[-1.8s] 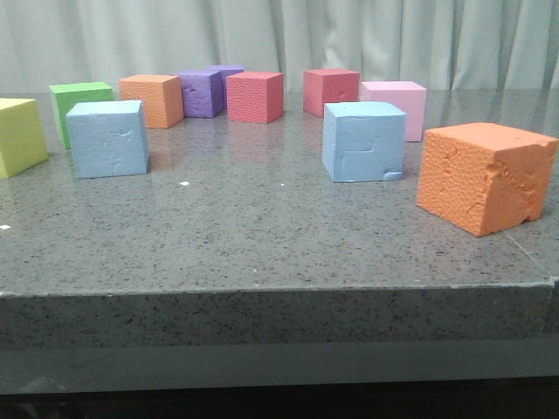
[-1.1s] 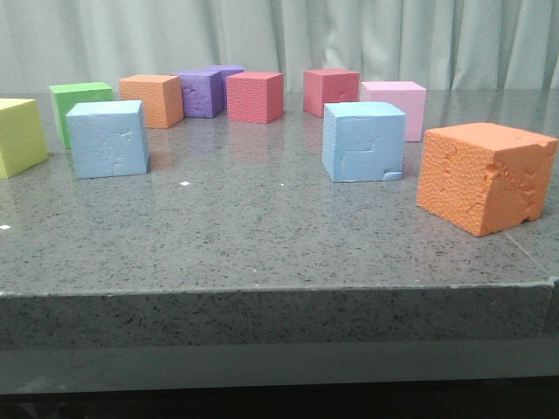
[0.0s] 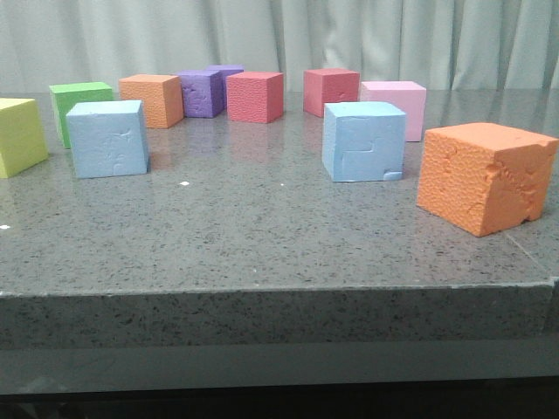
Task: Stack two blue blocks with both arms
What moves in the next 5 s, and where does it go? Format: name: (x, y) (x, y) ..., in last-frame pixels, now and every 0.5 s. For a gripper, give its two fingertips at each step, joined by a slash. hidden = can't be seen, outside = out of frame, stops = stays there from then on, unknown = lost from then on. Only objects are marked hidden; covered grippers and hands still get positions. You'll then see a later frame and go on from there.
robot's right gripper: outside outside outside outside outside outside outside outside (335, 9)/(404, 34) (322, 80)/(389, 93) (327, 98)/(378, 107)

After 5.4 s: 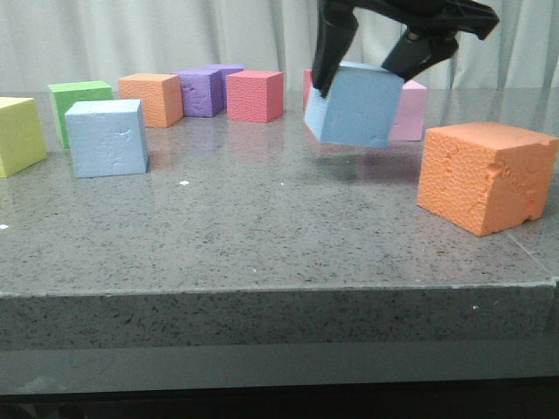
light blue foam block: (354, 105) (272, 129) (238, 151) (233, 158) stops
robot's left gripper: outside outside outside outside outside outside outside outside outside outside (62, 11)/(139, 13)
robot's right gripper: (308, 57)/(360, 72) (205, 71)/(266, 87) (187, 104)/(247, 117) (171, 80)/(247, 100) (180, 18)/(224, 34) outside outside outside outside stops

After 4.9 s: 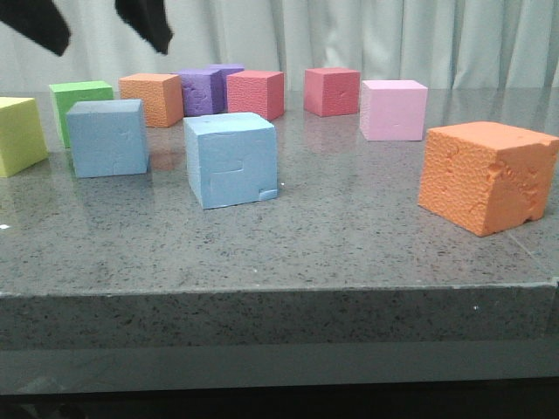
light blue foam block: (108, 139) (108, 139) (112, 138) (115, 111) (131, 75) (178, 69) (220, 71) (222, 81) stops
robot's left gripper: outside (81, 58)/(156, 56) (98, 83)/(167, 82) (107, 66)/(155, 65) (99, 2)/(151, 1) outside outside (208, 10)/(260, 3) (205, 14)/(257, 8) (202, 20)/(263, 13) outside

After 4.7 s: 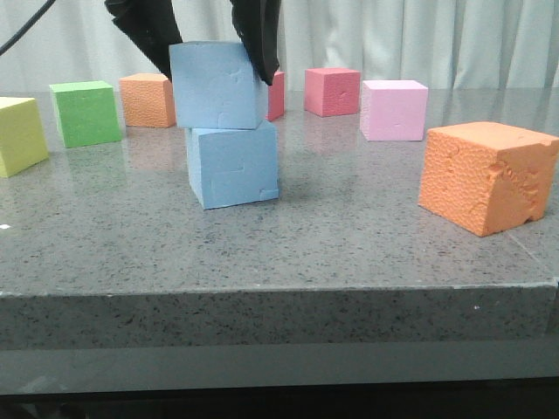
robot's left gripper: (202, 23)/(265, 16) outside outside outside outside outside outside outside outside outside outside

